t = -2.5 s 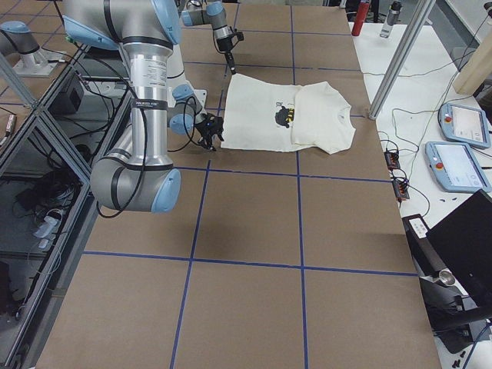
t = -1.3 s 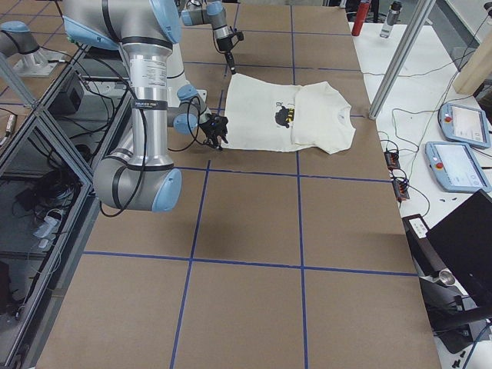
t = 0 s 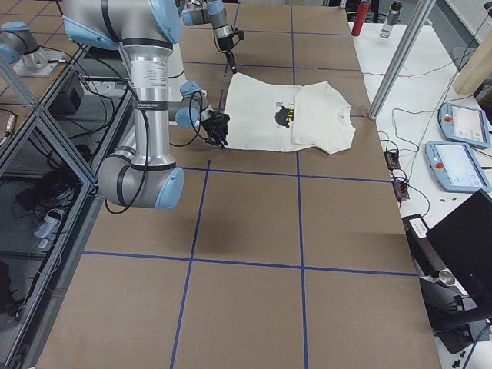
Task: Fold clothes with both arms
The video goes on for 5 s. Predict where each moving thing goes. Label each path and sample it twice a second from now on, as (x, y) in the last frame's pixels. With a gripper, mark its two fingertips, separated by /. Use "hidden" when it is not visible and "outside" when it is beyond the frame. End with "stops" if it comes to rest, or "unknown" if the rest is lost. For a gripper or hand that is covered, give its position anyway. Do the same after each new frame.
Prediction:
cream T-shirt with black print: (285, 116) (286, 114) (283, 111) (272, 107) (272, 108) (279, 113) stops
robot's left gripper: (235, 74)/(235, 74) (235, 74)/(235, 74) (229, 58)/(229, 58) (223, 35)/(223, 35) (250, 36)/(250, 36) (274, 42)/(274, 42) (289, 58)/(289, 58) (302, 76)/(302, 76) (304, 79)/(304, 79) (303, 74)/(303, 77) (281, 63)/(279, 69)
robot's right gripper: (227, 145)/(224, 149) (226, 142)/(226, 143) (220, 118)/(219, 118) (216, 95)/(215, 96) (234, 91)/(233, 92) (268, 102)/(267, 103) (292, 125)/(292, 125) (299, 141)/(299, 141) (301, 142)/(301, 142) (303, 131)/(300, 138) (302, 122)/(299, 136)

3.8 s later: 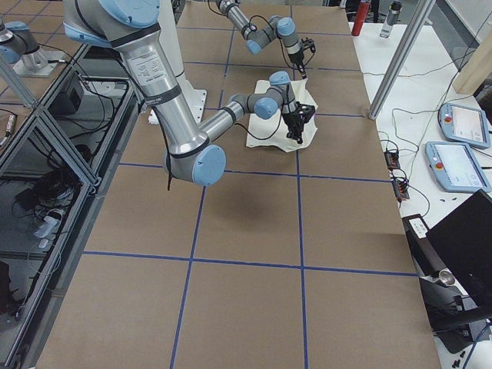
cream T-shirt with black print: (282, 115) (282, 115) (282, 115) (282, 115) (282, 115) (282, 115) (282, 115) (283, 114) (286, 107) (290, 101) (297, 100)
robot's left gripper: (304, 79)/(304, 79) (305, 78)/(305, 79) (291, 65)/(289, 71) (271, 67)/(270, 73) (263, 77)/(263, 80) (260, 81)/(260, 84) (260, 82)/(260, 84) (261, 83)/(261, 83) (273, 75)/(273, 75) (305, 67)/(305, 68) (332, 71)/(332, 71)
robot's right gripper: (300, 143)/(300, 144) (302, 137)/(300, 141) (302, 123)/(299, 136) (301, 122)/(299, 136) (301, 122)/(299, 136) (301, 122)/(299, 135) (302, 122)/(299, 136) (302, 121)/(299, 135) (302, 121)/(299, 135) (302, 120)/(299, 134) (301, 114)/(298, 128)

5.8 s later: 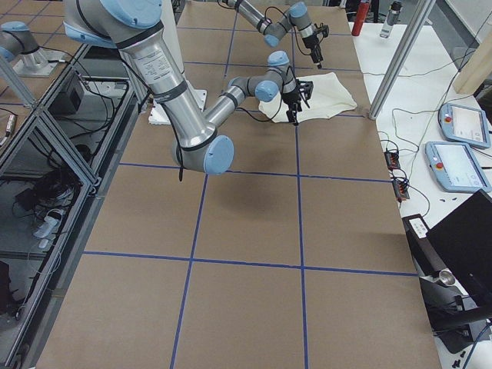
cream T-shirt with black print: (307, 98) (307, 98) (306, 98) (306, 98) (306, 98) (307, 100) (298, 108) (295, 110) stops
robot's left gripper: (321, 62)/(319, 69) (317, 60)/(314, 67) (316, 61)/(313, 67) (315, 61)/(313, 67) (315, 61)/(313, 68) (315, 62)/(312, 68) (315, 62)/(312, 68) (314, 62)/(312, 69) (306, 66)/(301, 71) (297, 57)/(291, 64) (291, 48)/(284, 56)
robot's right gripper: (300, 112)/(297, 125) (303, 107)/(299, 117) (297, 112)/(294, 121) (295, 116)/(292, 124) (294, 119)/(294, 120) (293, 118)/(293, 119) (276, 121)/(276, 121) (270, 112)/(268, 121) (272, 98)/(270, 112) (276, 92)/(278, 105) (268, 101)/(275, 110)

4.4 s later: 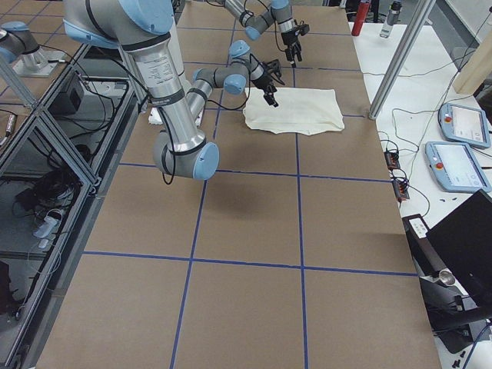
robot's left gripper: (299, 61)/(294, 67) (292, 49)/(285, 57) (291, 48)/(284, 56) (291, 48)/(284, 56) (291, 48)/(284, 56) (291, 48)/(284, 57) (291, 49)/(284, 57) (291, 49)/(284, 57) (291, 49)/(284, 57) (286, 51)/(282, 58) (268, 65)/(269, 68)
robot's right gripper: (276, 92)/(277, 106) (271, 98)/(277, 108) (261, 109)/(268, 116) (258, 114)/(263, 119) (258, 117)/(261, 120) (258, 119)/(259, 119) (259, 119)/(259, 119) (257, 127)/(257, 127) (257, 125)/(260, 129) (268, 107)/(273, 121) (274, 108)/(273, 126)

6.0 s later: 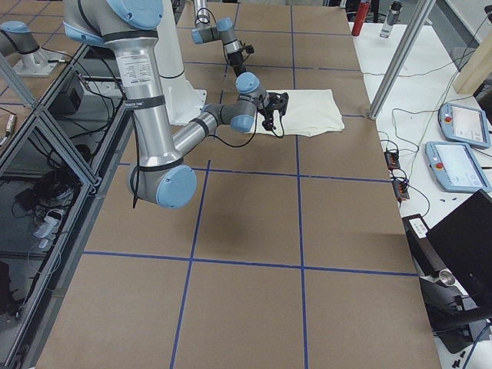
robot's right gripper: (278, 110)/(275, 128) (278, 110)/(275, 128) (278, 110)/(275, 128) (278, 111)/(275, 129) (278, 111)/(275, 129) (279, 110)/(276, 128) (280, 113)/(274, 130) (276, 117)/(269, 131) (273, 123)/(266, 135) (269, 127)/(263, 137) (269, 128)/(263, 137)

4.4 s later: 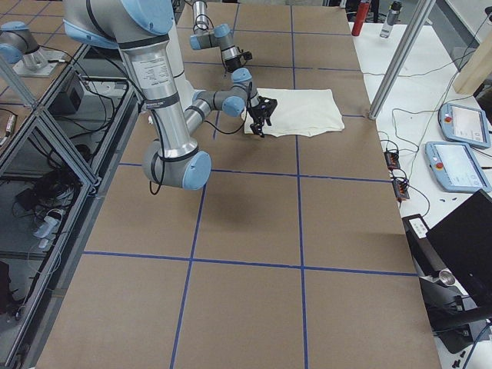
cream T-shirt with black print: (293, 112) (293, 112) (293, 112) (293, 112) (293, 112) (293, 112) (293, 112) (291, 109) (275, 106) (261, 104) (264, 107)
robot's left gripper: (244, 94)/(244, 94) (244, 94)/(244, 94) (244, 94)/(244, 94) (244, 94)/(244, 94) (244, 94)/(244, 94) (244, 94)/(244, 94) (244, 94)/(244, 94) (243, 91)/(243, 91) (237, 68)/(237, 68) (231, 53)/(232, 53) (248, 57)/(248, 57)
robot's right gripper: (270, 126)/(263, 137) (268, 128)/(263, 137) (269, 128)/(264, 136) (269, 129)/(264, 137) (269, 129)/(265, 136) (267, 130)/(265, 133) (267, 131)/(266, 132) (268, 126)/(267, 126) (253, 103)/(253, 104) (242, 99)/(242, 99) (251, 108)/(251, 108)

